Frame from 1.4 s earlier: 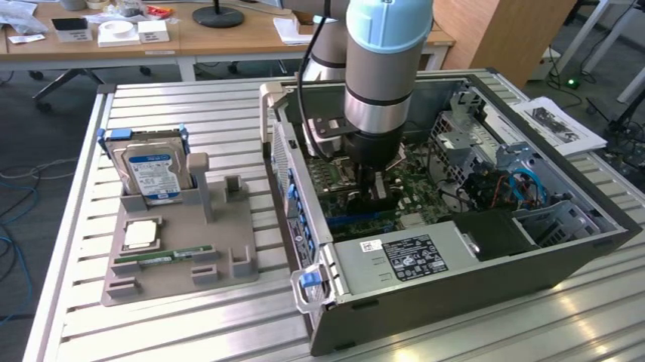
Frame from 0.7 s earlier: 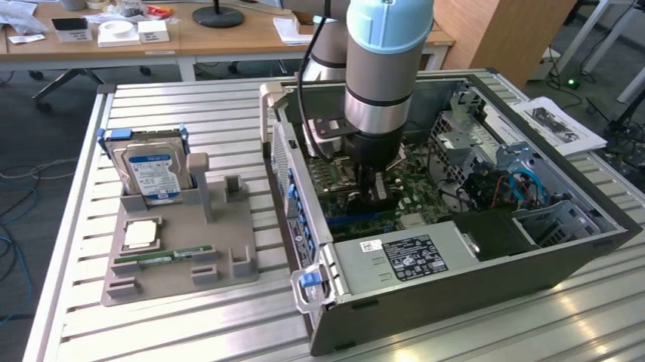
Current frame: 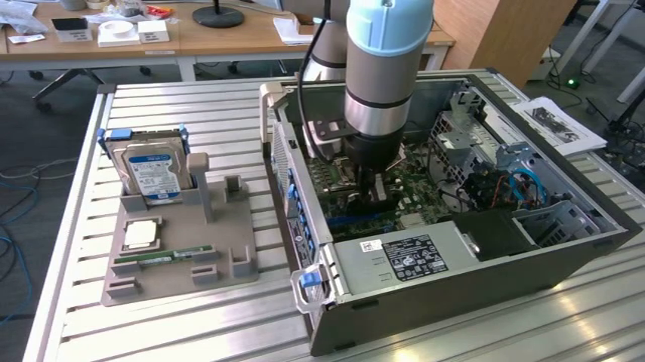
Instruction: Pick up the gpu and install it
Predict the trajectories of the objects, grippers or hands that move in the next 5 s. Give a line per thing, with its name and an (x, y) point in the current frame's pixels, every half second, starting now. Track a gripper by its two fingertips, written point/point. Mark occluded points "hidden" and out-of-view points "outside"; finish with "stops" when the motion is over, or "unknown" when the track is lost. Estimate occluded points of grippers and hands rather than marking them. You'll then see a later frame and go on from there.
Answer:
gripper: (361, 197)/(364, 206) (361, 198)/(364, 207) (361, 199)/(364, 207) (361, 199)/(364, 207) (361, 198)/(364, 207) (360, 197)/(364, 209) (361, 196)/(364, 208) (361, 193)/(366, 205) (363, 189)/(367, 202) (364, 186)/(368, 198) (365, 184)/(369, 197)

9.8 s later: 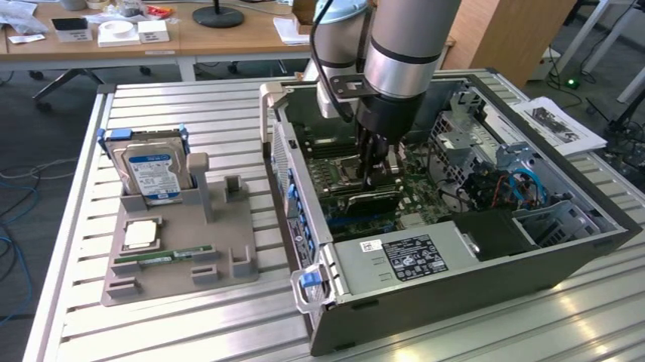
gripper: (362, 177)/(367, 189) (363, 177)/(367, 189) (363, 177)/(367, 189) (362, 175)/(368, 190) (361, 171)/(370, 193) (360, 175)/(368, 196) (360, 179)/(367, 200) (358, 183)/(366, 204) stops

